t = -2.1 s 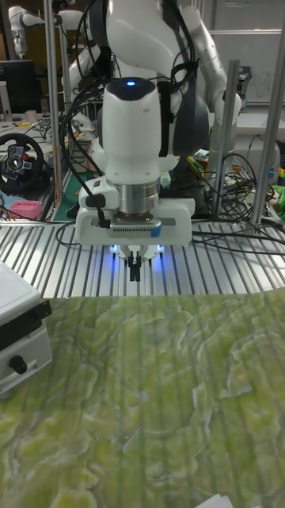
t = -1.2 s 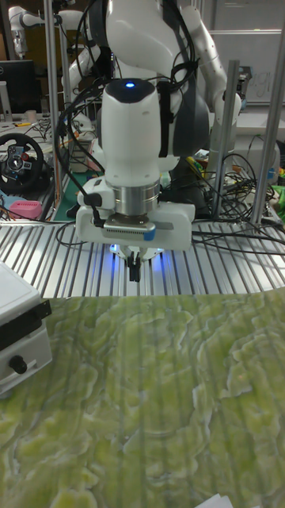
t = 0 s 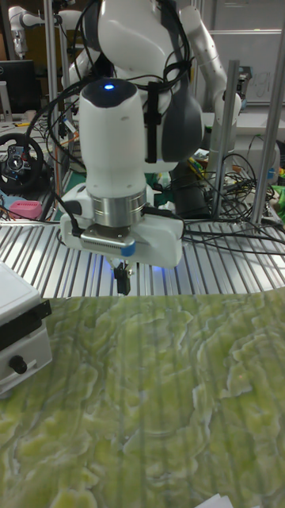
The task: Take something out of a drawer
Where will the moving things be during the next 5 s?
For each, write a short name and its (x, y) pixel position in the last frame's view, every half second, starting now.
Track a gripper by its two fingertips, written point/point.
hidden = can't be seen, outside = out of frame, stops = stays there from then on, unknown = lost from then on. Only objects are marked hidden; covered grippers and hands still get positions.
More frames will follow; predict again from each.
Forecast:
robot gripper: (120, 293)/(126, 294) (118, 293)/(124, 295) (118, 293)/(123, 295) (118, 293)/(123, 296) (116, 295)/(121, 297) (110, 299)/(115, 301) (99, 306)/(104, 308) (88, 313)/(93, 315) (76, 318)/(81, 321) (63, 324)/(68, 327) (57, 327)/(62, 330)

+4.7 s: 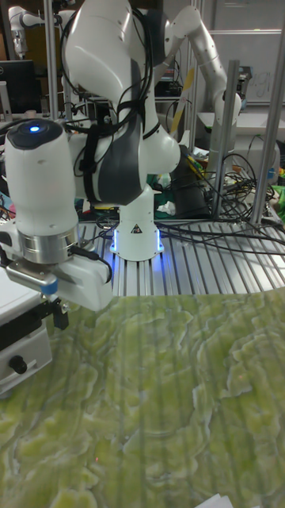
robot gripper: (58, 326)/(63, 329) (57, 327)/(62, 330) (50, 324)/(68, 333) (43, 321)/(74, 337) (37, 318)/(78, 339) (24, 324)/(65, 345) (16, 328)/(57, 349) (15, 329)/(55, 350) (14, 329)/(54, 351) stops

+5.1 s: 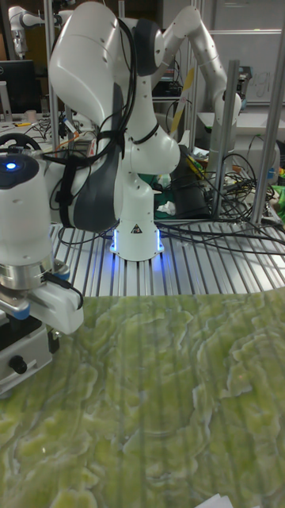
robot gripper: (16, 330)/(54, 353) (16, 331)/(55, 353) (17, 331)/(56, 353) (17, 330)/(56, 353) (16, 331)/(55, 354) (15, 329)/(53, 352) (14, 330)/(52, 352) (14, 332)/(52, 354) (16, 333)/(54, 354) (20, 333)/(58, 354) (24, 333)/(62, 354)

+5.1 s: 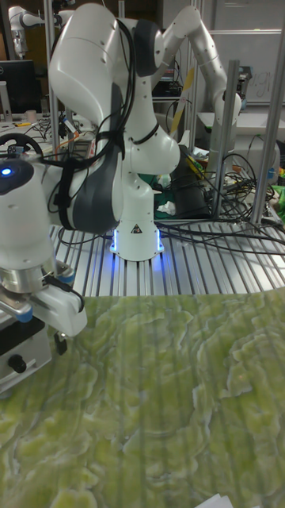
white drawer with black handle: (7, 327) (8, 329) (10, 332) (11, 334) (13, 335) stops
white plastic cabinet: (3, 332) (3, 334) (4, 336) (4, 338) stops
robot gripper: (24, 333)/(62, 354) (30, 334)/(68, 355) (36, 334)/(74, 357) (42, 335)/(80, 358) (46, 336)/(84, 359) (48, 336)/(86, 360) (48, 337)/(86, 361) (43, 338)/(81, 361) (37, 336)/(75, 360) (29, 333)/(68, 356) (22, 329)/(61, 352)

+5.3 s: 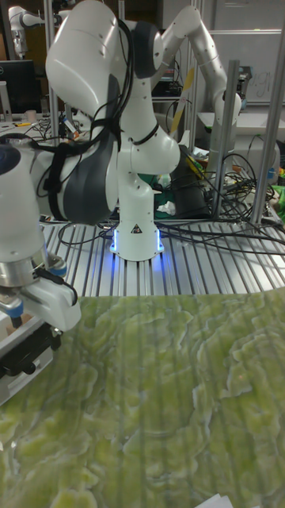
white drawer with black handle: (14, 336) (16, 338) (19, 340) (23, 341) (27, 342) (31, 344) stops
white plastic cabinet: (4, 338) (5, 340) (5, 342) (6, 343) (6, 344) stops
robot gripper: (17, 327)/(57, 349) (24, 330)/(62, 352) (30, 333)/(67, 354) (39, 330)/(75, 353) (48, 328)/(83, 351) (57, 325)/(91, 350) (44, 315)/(79, 338) (32, 304)/(68, 325) (31, 301)/(55, 326) (29, 296)/(38, 328) (25, 295)/(28, 329)

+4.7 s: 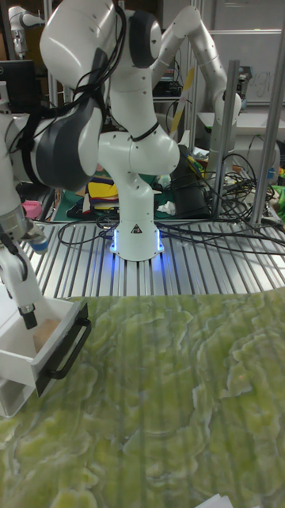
robot gripper: (28, 295)/(32, 328) (24, 295)/(25, 330) (26, 295)/(21, 330) (34, 296)/(18, 330) (42, 298)/(20, 331) (49, 301)/(24, 332) (57, 304)/(28, 334) (55, 308)/(26, 338) (55, 311)/(27, 341) (57, 316)/(29, 346) (58, 320)/(30, 350)

